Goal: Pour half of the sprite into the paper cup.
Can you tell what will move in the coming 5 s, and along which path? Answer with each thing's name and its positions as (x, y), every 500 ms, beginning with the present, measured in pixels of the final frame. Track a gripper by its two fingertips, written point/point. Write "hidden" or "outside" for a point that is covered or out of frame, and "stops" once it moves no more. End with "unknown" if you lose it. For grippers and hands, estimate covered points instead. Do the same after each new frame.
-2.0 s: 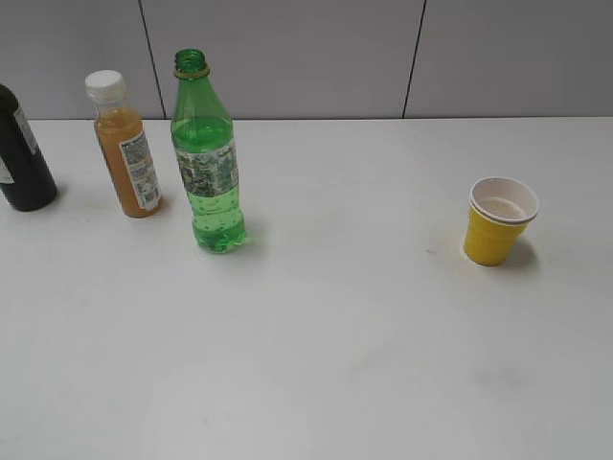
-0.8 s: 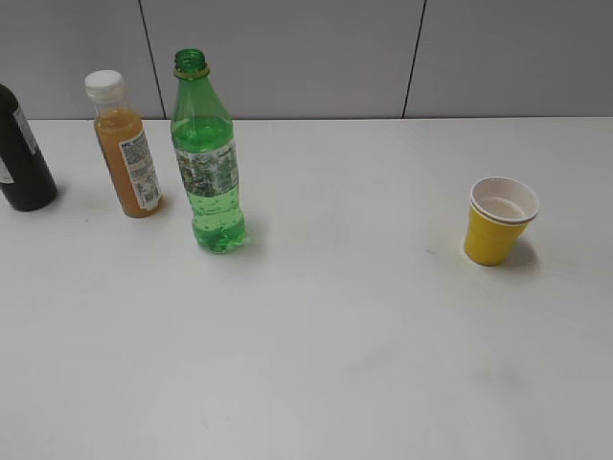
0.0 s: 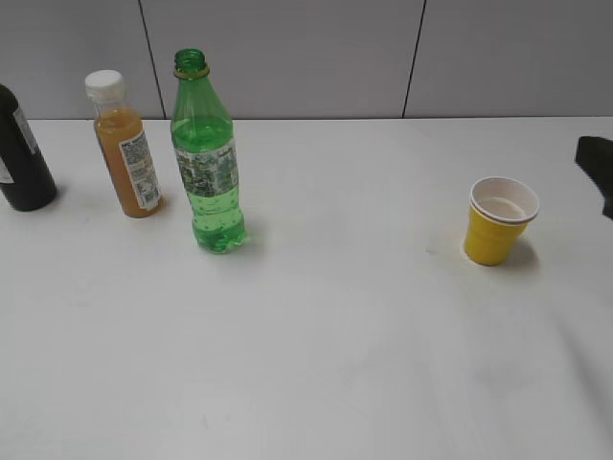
yellow paper cup: (499, 220) (499, 220) (499, 220) (499, 220) (499, 220) (499, 220) (500, 219) (500, 218) (500, 216) (480, 197) (398, 239)
robot's right gripper: (591, 146)/outside (557, 203)/outside (524, 212)/(593, 203) (502, 254)/(565, 247) (482, 250)/(539, 248) (468, 252)/(523, 252) (464, 238)/(515, 239) (462, 235)/(502, 235) (464, 235)/(499, 234) (441, 215)/(474, 207) (357, 270)/(376, 240)

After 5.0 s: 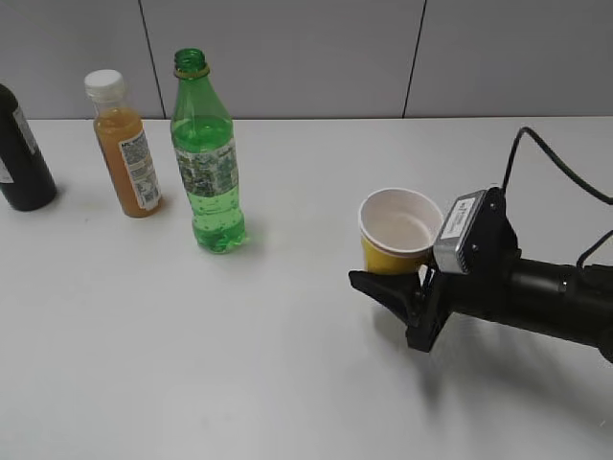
yellow paper cup: (398, 239) (340, 256) (281, 256) (268, 264) (268, 265) (267, 270) (272, 267) stops
robot's right gripper: (357, 270)/(376, 240) (301, 294)/(312, 257) (246, 300)/(251, 263) (238, 304)/(245, 270) (240, 302)/(249, 270) (241, 310)/(254, 265) (275, 302)/(289, 265) (299, 308)/(314, 271) (368, 250)/(396, 222) (457, 154)/(503, 148) (521, 137)/(574, 134)

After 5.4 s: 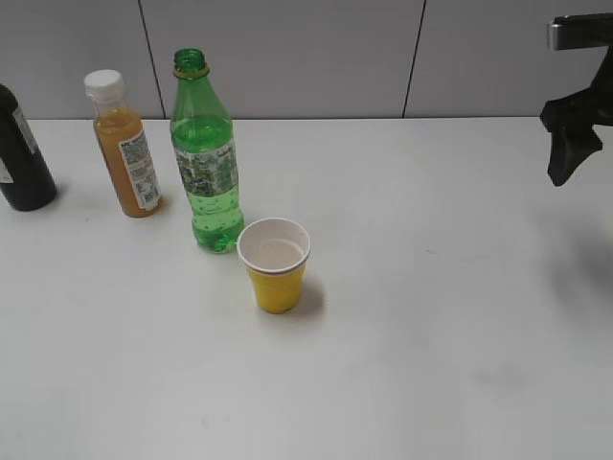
robot's right gripper: (564, 177)/outside outside outside outside outside outside outside stops

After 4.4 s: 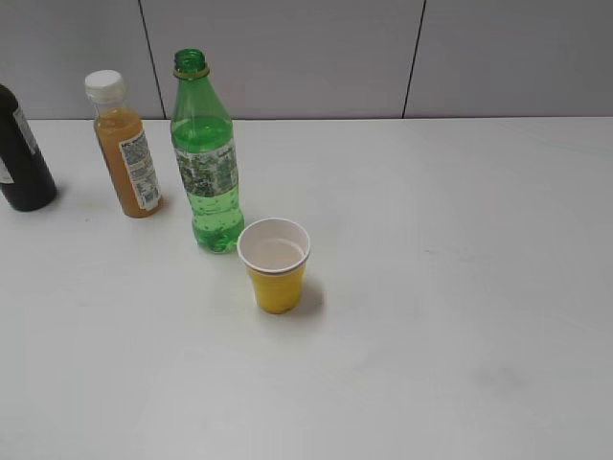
robot's left gripper: outside outside outside outside outside outside outside outside outside/(2, 117) (13, 114)/(78, 130) (88, 142)/(143, 161)

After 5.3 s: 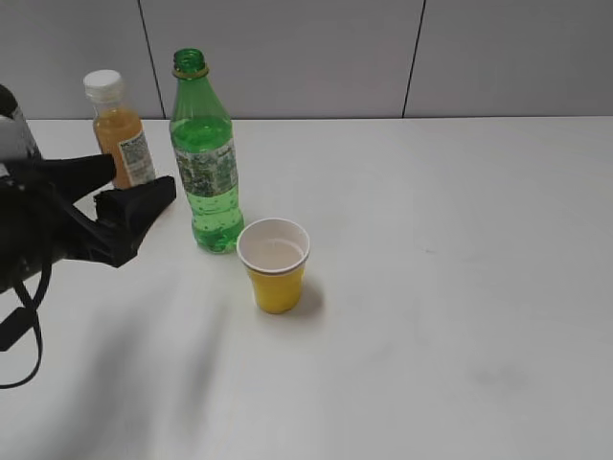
green Sprite bottle: (207, 158) (207, 158) (207, 158) (207, 158) (207, 158) (206, 158) (205, 156) (193, 155) (149, 160) (129, 181) (124, 190)
robot's left gripper: (111, 159)/(165, 181) (127, 168)/(182, 190) (156, 158)/(207, 178) (176, 152)/(225, 171) (193, 152)/(240, 170) (202, 152)/(247, 168) (208, 150)/(244, 163) (208, 152)/(239, 163) (147, 148)/(185, 157) (114, 169)/(157, 184) (115, 172)/(157, 196)

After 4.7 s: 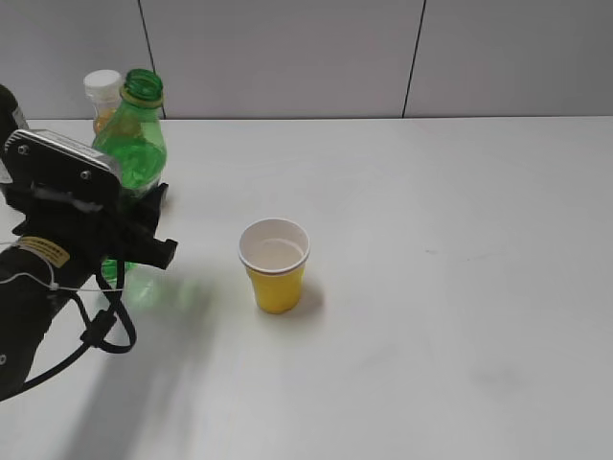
green Sprite bottle: (125, 187) (123, 192) (121, 196) (119, 196) (118, 192) (121, 196) (125, 202) (129, 187) (130, 188) (133, 187) (135, 186)
robot's left gripper: (116, 170)/(159, 189) (108, 172)/(149, 198) (109, 169)/(145, 200) (113, 167)/(146, 202) (115, 157)/(142, 194) (118, 161)/(140, 199) (124, 169)/(142, 207) (131, 154)/(145, 192) stops

